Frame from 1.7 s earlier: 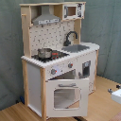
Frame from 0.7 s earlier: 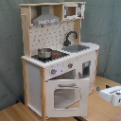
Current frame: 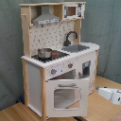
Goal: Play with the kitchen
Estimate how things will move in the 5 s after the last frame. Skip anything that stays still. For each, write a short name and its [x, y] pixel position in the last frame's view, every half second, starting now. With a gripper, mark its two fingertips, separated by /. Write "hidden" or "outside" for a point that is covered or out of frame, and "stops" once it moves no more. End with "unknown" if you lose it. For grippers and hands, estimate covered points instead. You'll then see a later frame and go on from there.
gripper: [97, 87]/[104, 87] [91, 83]/[98, 84] [88, 71]/[94, 75] [85, 60]/[91, 65] [82, 50]/[88, 57] [79, 45]/[83, 53] [75, 42]/[80, 51] [72, 41]/[77, 50] [69, 41]/[74, 51] [67, 40]/[72, 50] [67, 40]/[72, 50]

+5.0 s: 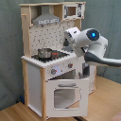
gripper: [67, 40]/[72, 50] [66, 39]/[73, 48] [66, 38]/[73, 46] [65, 37]/[72, 45] [63, 38]/[72, 44] [61, 39]/[70, 44] [59, 40]/[69, 45] [57, 42]/[67, 46] [55, 44]/[64, 47] [52, 46]/[62, 48] [49, 47]/[59, 49]

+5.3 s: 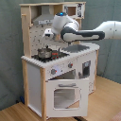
small steel pot: [45, 53] [45, 53] [45, 53] [45, 54] [50, 51] [57, 48] [62, 44] [66, 45] [69, 46] [72, 46] [75, 46]
gripper: [48, 48]/[58, 50] [48, 50]/[58, 51] [50, 54]/[61, 54] [56, 54]/[56, 54] [59, 52]/[59, 52] [64, 48]/[64, 48] [70, 44]/[70, 44] [73, 44]/[73, 44] [76, 45]/[76, 45] [79, 45]/[79, 45] [82, 45]/[82, 45]

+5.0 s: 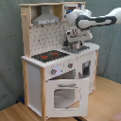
small steel pot: [75, 46] [78, 45] [79, 46] [78, 46] [77, 47] [75, 49] [75, 50] stops
gripper: [82, 45]/[82, 45] [84, 45]/[84, 45] [85, 45]/[85, 45] [85, 46]/[85, 46] [83, 47]/[83, 47] [81, 49]/[81, 49] [77, 49]/[85, 50] [74, 45]/[82, 48] [72, 43]/[79, 46] [70, 40]/[78, 45] [71, 37]/[78, 42]

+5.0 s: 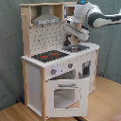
gripper: [71, 37]/[78, 42] [71, 34]/[79, 40] [71, 34]/[79, 41] [66, 35]/[75, 43] [63, 36]/[71, 45] [59, 38]/[67, 49] [57, 41]/[64, 52] [57, 45]/[63, 57] [58, 52]/[63, 65] [61, 61]/[65, 74] [63, 70]/[67, 83]

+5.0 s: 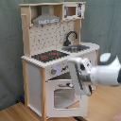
gripper: [63, 70]/[67, 83] [67, 78]/[70, 92] [69, 86]/[72, 99] [73, 90]/[75, 102] [77, 93]/[79, 104] [80, 93]/[81, 104] [82, 89]/[81, 99] [86, 87]/[85, 97] [90, 86]/[89, 95] [87, 85]/[85, 95] [82, 85]/[81, 94]

